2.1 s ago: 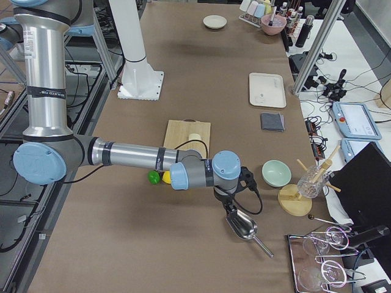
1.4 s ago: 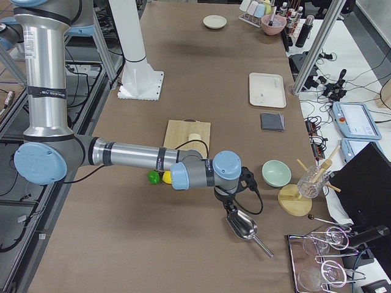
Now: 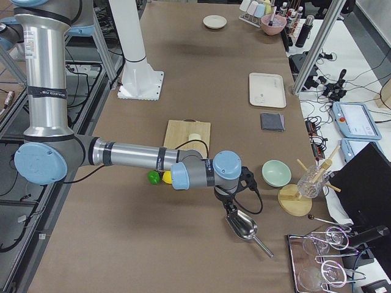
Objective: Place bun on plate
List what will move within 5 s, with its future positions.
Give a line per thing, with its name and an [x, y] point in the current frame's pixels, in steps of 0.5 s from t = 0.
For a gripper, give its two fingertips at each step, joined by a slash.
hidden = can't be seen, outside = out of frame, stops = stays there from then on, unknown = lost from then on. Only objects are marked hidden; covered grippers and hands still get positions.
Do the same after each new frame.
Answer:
robot's left gripper: outside outside outside outside/[212, 1] [212, 3]/[212, 8] [210, 6]/[210, 11] [211, 9]/[210, 14] [211, 12]/[211, 16] [212, 13]/[212, 17] [212, 15]/[212, 18] [212, 16]/[212, 17]
robot's right gripper: [219, 194]/[229, 213] [220, 193]/[229, 213] [219, 192]/[229, 212] [220, 188]/[229, 206] [220, 186]/[230, 205] stops

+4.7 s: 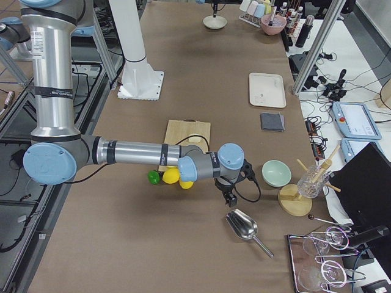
round cream plate: [214, 22] [216, 23] [220, 32] [225, 41] [226, 54] [222, 70] [219, 83] [218, 85] stops
robot's left gripper: [212, 16]/[212, 17] [213, 16]/[213, 17] [219, 16]/[219, 17] [221, 27]/[221, 27] [219, 51]/[219, 51] [214, 67]/[214, 68] [211, 76]/[212, 76] [211, 77]/[211, 77] [210, 78]/[210, 78] stops
robot's right gripper: [217, 185]/[227, 203] [221, 182]/[231, 199] [238, 152]/[247, 168] [227, 126]/[233, 141] [207, 127]/[210, 141] [196, 134]/[198, 149] [194, 135]/[195, 148] [196, 130]/[197, 144] [197, 127]/[198, 141] [194, 126]/[195, 138] [194, 132]/[194, 140]

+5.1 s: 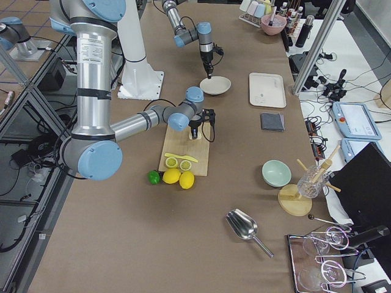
pale bun: [195, 136] [202, 114] [208, 92] [211, 88] [213, 89] stops
robot's left gripper: [208, 79]/[208, 79] [209, 73]/[211, 75] [208, 53]/[212, 58] [208, 45]/[210, 50] [208, 44]/[211, 49] [211, 43]/[213, 48] [211, 43]/[214, 48] [215, 37]/[218, 42] [220, 19]/[220, 24] [215, 2]/[213, 7] outside/[204, 3]
robot's right gripper: [194, 133]/[194, 139] [198, 127]/[198, 129] [207, 95]/[207, 96] [216, 83]/[216, 84] [216, 85]/[216, 87] [214, 83]/[214, 90] [213, 80]/[214, 89] [225, 81]/[226, 92] [241, 98]/[244, 111] [245, 137]/[252, 151] [236, 175]/[245, 192]

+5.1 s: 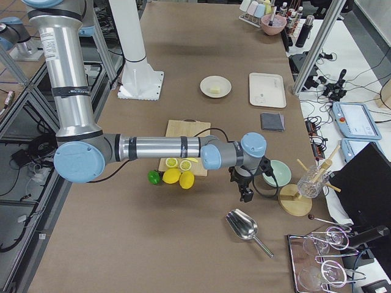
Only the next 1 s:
robot's right gripper: [233, 181]/[242, 199] [220, 190]/[228, 209] [213, 196]/[221, 216]

